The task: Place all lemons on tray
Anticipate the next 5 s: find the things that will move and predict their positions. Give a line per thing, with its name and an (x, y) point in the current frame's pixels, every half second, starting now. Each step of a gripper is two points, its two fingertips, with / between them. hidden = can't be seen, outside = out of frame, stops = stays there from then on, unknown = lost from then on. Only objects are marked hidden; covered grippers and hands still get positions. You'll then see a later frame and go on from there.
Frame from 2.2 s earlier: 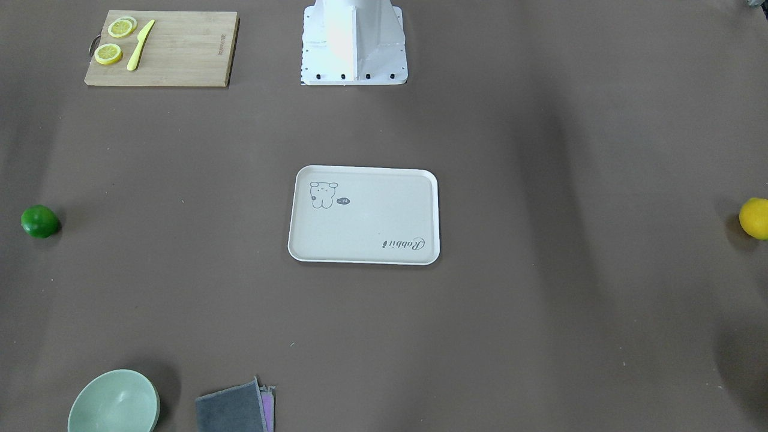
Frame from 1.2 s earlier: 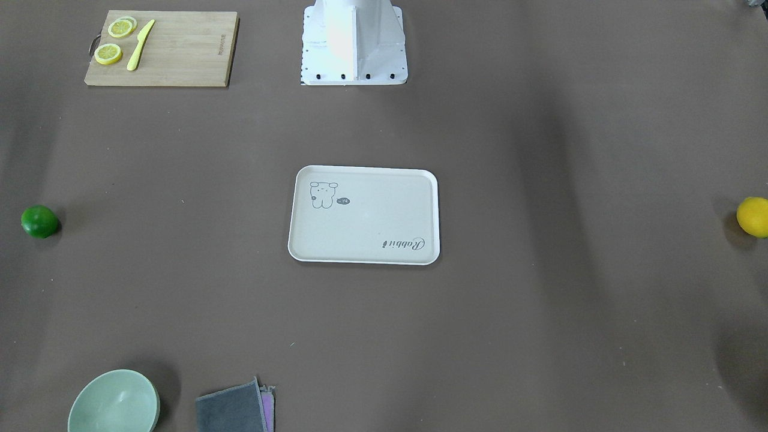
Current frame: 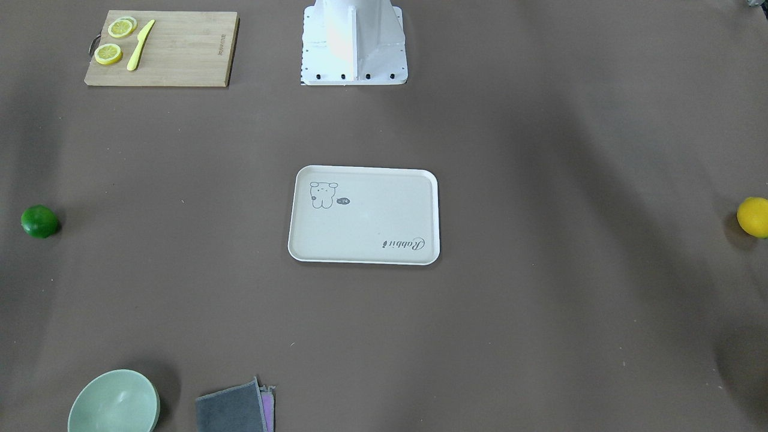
yellow lemon: (755, 217) (755, 217) (755, 217) (755, 218) (754, 219) (754, 220) (755, 222) (744, 227) (713, 234) (668, 241) (611, 244)
robot's left gripper: outside outside outside outside/(760, 212) outside/(748, 214) outside/(750, 216) outside/(749, 216) outside/(748, 222) (753, 234)/(720, 226) (689, 243)/(657, 234) (631, 247)/(599, 238)
robot's right gripper: outside outside outside outside outside outside outside outside (5, 216)/outside (31, 220)/outside (55, 222)/(13, 244)

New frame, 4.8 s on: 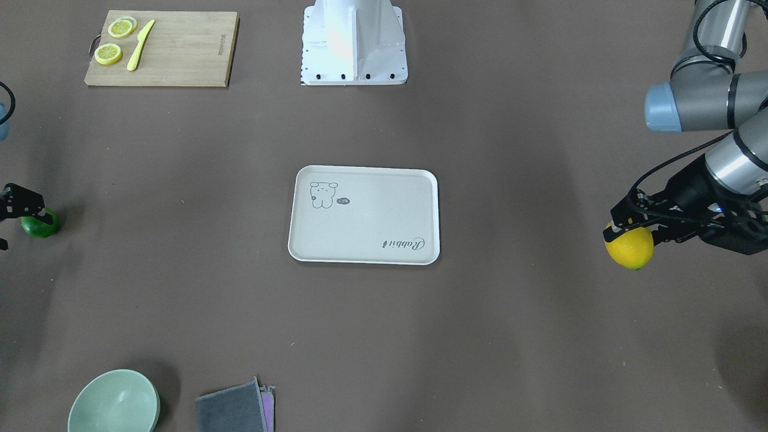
yellow lemon: (629, 246) (580, 241) (532, 236) (491, 230) (456, 221) (422, 213) (412, 211) (409, 211) stops
green lime: (40, 221) (41, 221) (42, 222) (71, 221) (127, 220) (183, 219) (233, 213) (281, 205) (330, 198) (341, 195) (339, 195)
robot's left gripper: (651, 247)/(618, 238) (609, 244)/(577, 236) (545, 237)/(515, 228) (512, 232)/(481, 224) (476, 227)/(445, 220) (437, 215)/(407, 210) (424, 213)/(396, 210) (427, 212)/(387, 205) (460, 225)/(417, 217) (489, 233)/(446, 223) (509, 231)/(465, 220)
robot's right gripper: (49, 223)/(7, 246) (61, 218)/(20, 240) (64, 214)/(24, 235) (66, 219)/(43, 232) (105, 215)/(84, 230) (190, 218)/(167, 231) (271, 215)/(248, 226) (327, 202)/(304, 213) (358, 199)/(336, 208) (359, 202)/(332, 211) (361, 187)/(319, 199)

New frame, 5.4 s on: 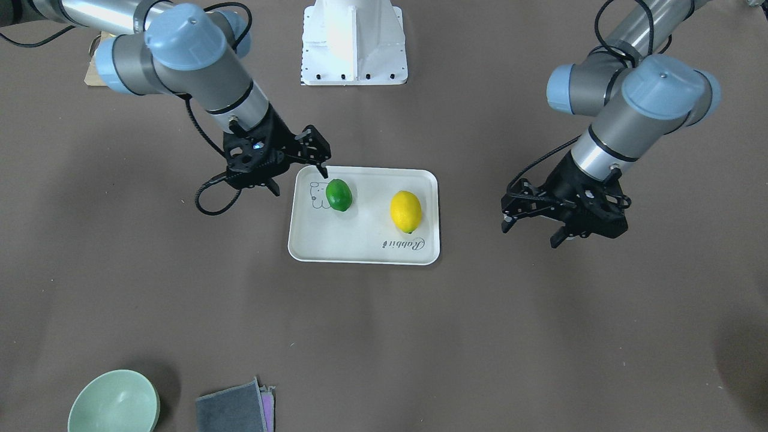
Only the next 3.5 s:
robot's left gripper: (554, 244)/(508, 229) (639, 249)/(592, 237) (758, 240)/(706, 235) outside outside outside outside outside
robot's right gripper: (327, 179)/(282, 195) (220, 203)/(172, 219) (87, 231)/(29, 246) outside outside outside stops

